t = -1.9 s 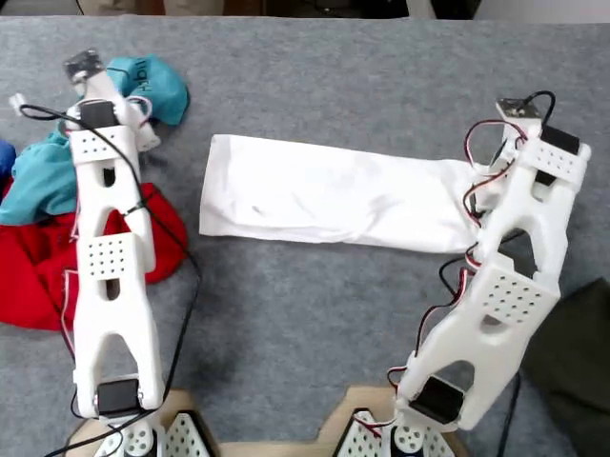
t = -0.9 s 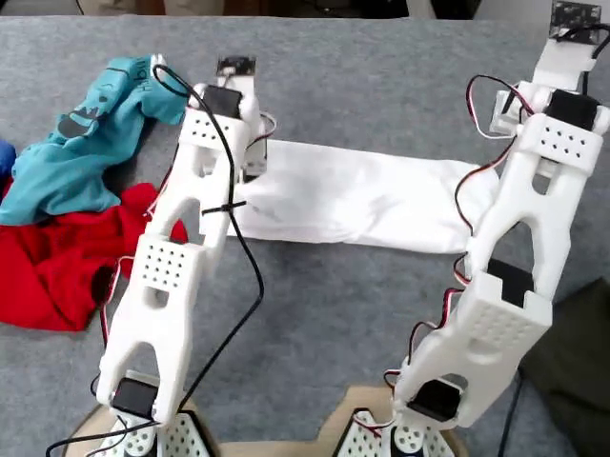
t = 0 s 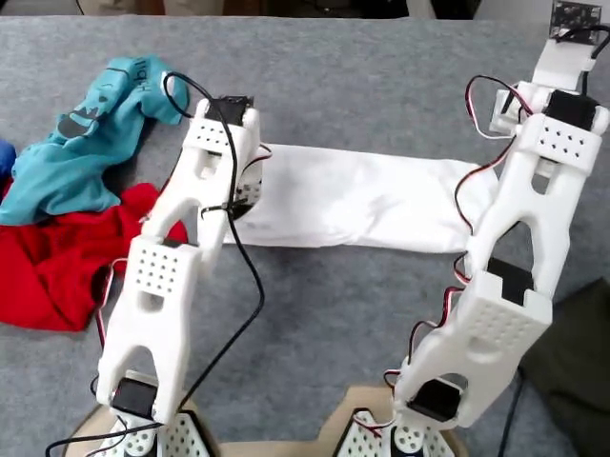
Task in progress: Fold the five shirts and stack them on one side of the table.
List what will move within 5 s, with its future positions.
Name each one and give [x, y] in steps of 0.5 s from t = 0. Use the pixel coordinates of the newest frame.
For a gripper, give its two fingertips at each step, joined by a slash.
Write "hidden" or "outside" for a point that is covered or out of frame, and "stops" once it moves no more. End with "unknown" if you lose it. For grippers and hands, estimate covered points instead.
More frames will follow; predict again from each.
white shirt: [349, 199] [347, 198] [347, 200] [344, 203] stops
left gripper: [229, 220]/[241, 220] [218, 204]/[230, 204] [237, 193]/[249, 193] [239, 192]/[250, 192] [236, 198]/[247, 198] [238, 220]/[249, 221] [230, 237]/[242, 238] [214, 274]/[228, 276] [208, 237]/[221, 239] [202, 201]/[214, 201] [195, 164]/[207, 164]
right gripper: [525, 154]/[515, 152] [512, 153]/[502, 152] [459, 163]/[449, 164] [439, 160]/[428, 162] [418, 159]/[407, 162] [377, 172]/[367, 177] [374, 176]/[364, 182] stops

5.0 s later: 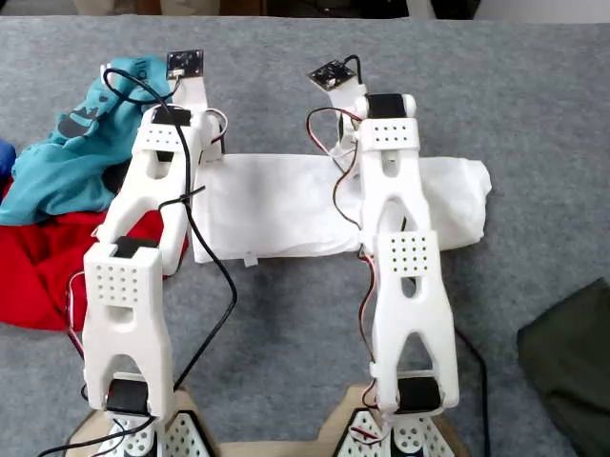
white shirt: [341, 205] [341, 205] [341, 205] [341, 205] [329, 202] [324, 199] [347, 199] [369, 199] [383, 199] stops
left gripper: [195, 164]/[207, 164] [180, 185]/[199, 179] [174, 200]/[201, 192] [179, 207]/[218, 202] [180, 199]/[204, 194] [197, 192]/[210, 189] [277, 193]/[290, 191] [358, 194]/[370, 193] [397, 195]/[411, 195] [376, 196]/[394, 196] [354, 197]/[376, 198]
right gripper: [374, 176]/[364, 182] [383, 168]/[374, 174] [389, 164]/[379, 169] [389, 164]/[379, 169] [448, 157]/[438, 160] [502, 154]/[491, 154] [533, 164]/[523, 163] [565, 174]/[555, 171] [583, 180]/[574, 176] stops

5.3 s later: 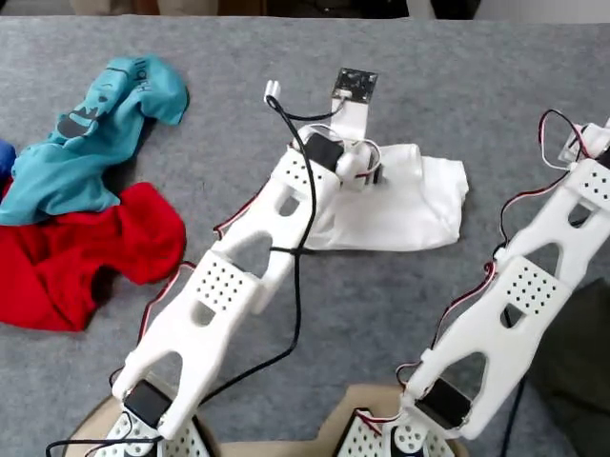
left gripper: [341, 197]/[366, 199] [341, 198]/[367, 201] [341, 200]/[367, 202] [345, 201]/[370, 203] [362, 199]/[380, 202] [384, 204]/[395, 207] [421, 234]/[432, 239] [378, 204]/[389, 206] [336, 175]/[346, 173] [280, 155]/[291, 151] [217, 141]/[227, 136]
right gripper: [583, 180]/[574, 176] [583, 180]/[574, 176] [583, 180]/[574, 176] [583, 180]/[574, 176] [583, 180]/[574, 176] [583, 180]/[574, 176] [583, 180]/[574, 176] [556, 171]/[546, 169] [529, 162]/[519, 161] [486, 168]/[476, 170] [432, 185]/[422, 190]

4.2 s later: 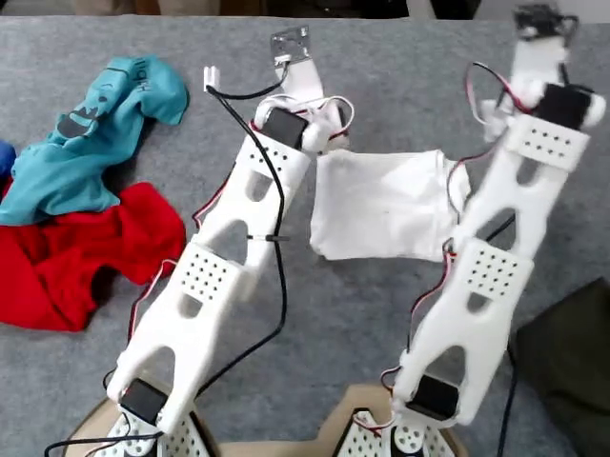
left gripper: [318, 163]/[329, 160] [255, 149]/[265, 145] [192, 136]/[201, 130] [192, 136]/[202, 130] [193, 138]/[203, 132] stops
right gripper: [518, 158]/[508, 158] [464, 175]/[454, 178] [410, 192]/[400, 198] [399, 183]/[390, 188] [400, 184]/[390, 190] [418, 191]/[408, 197] [444, 201]/[434, 209] [470, 211]/[459, 220] [458, 198]/[448, 205] [439, 181]/[429, 187] [460, 172]/[450, 177]

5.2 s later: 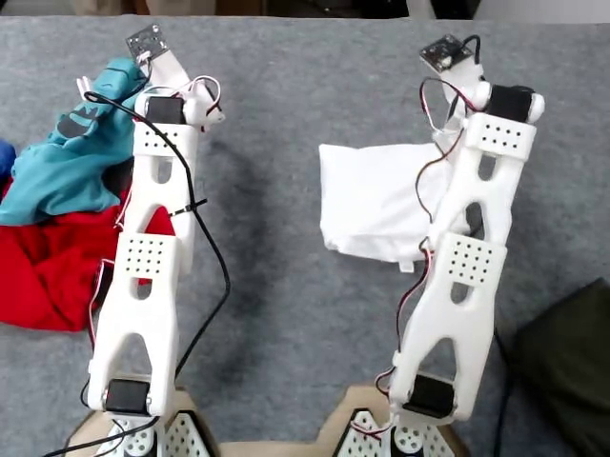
left gripper: [197, 140]/[207, 134] [203, 142]/[213, 137] [215, 147]/[225, 142] [255, 160]/[265, 157] [295, 173]/[306, 171] [326, 190]/[337, 189] [326, 189]/[337, 189] [315, 182]/[326, 180] stops
right gripper: [460, 169]/[451, 173] [455, 180]/[445, 186] [444, 233]/[435, 239] [465, 217]/[456, 222] [486, 200]/[477, 205] [472, 189]/[462, 194] [486, 172]/[477, 177] [451, 172]/[441, 177] [457, 171]/[448, 176] [466, 192]/[456, 198] [477, 215]/[467, 222]

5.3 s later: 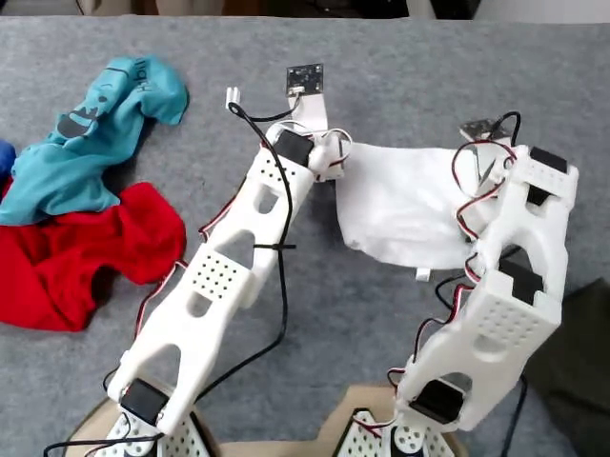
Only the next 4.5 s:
white shirt: [410, 207] [407, 207] [406, 207] [404, 207] [400, 194] [484, 236] [577, 296] [604, 357] stops
left gripper: [316, 185]/[328, 183] [292, 173]/[303, 170] [289, 172]/[301, 170] [287, 172]/[299, 169] [287, 171]/[298, 169] [287, 171]/[298, 169] [287, 172]/[299, 169] [288, 173]/[299, 170] [281, 171]/[292, 169] [152, 144]/[165, 140]
right gripper: [485, 230]/[475, 238] [489, 203]/[479, 208] [475, 212]/[459, 220] [460, 222]/[440, 232] [455, 205]/[442, 213] [532, 259]/[527, 263] [608, 318]/[608, 319] outside outside outside

